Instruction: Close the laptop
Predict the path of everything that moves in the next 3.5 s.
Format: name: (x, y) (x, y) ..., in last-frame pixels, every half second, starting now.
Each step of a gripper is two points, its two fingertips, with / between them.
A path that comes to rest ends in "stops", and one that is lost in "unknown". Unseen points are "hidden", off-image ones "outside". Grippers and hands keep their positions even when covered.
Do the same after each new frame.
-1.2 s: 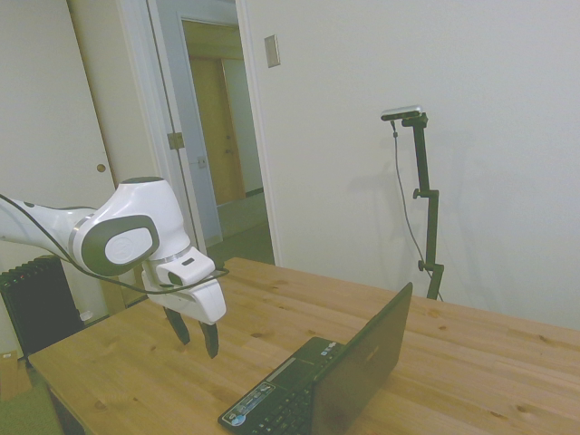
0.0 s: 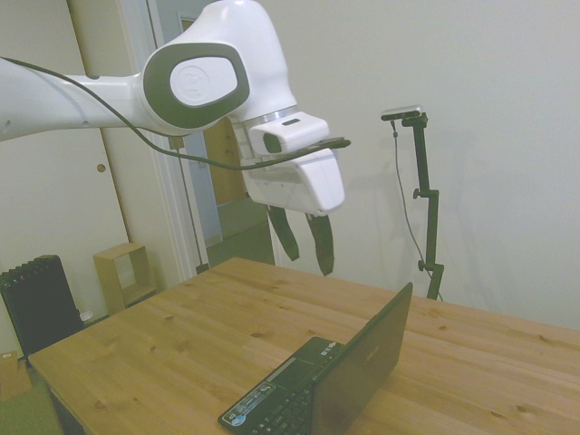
black laptop: (324, 381) (324, 381) (324, 381) (324, 381) (324, 381) (323, 380) (315, 378) (304, 382)
robot gripper: (295, 259)/(326, 275) (359, 318)/(406, 350) (403, 370)/(461, 412) (413, 393)/(466, 431) (409, 385)/(443, 411) (391, 367)/(403, 376) (344, 345)/(348, 350) (297, 343)/(301, 348)

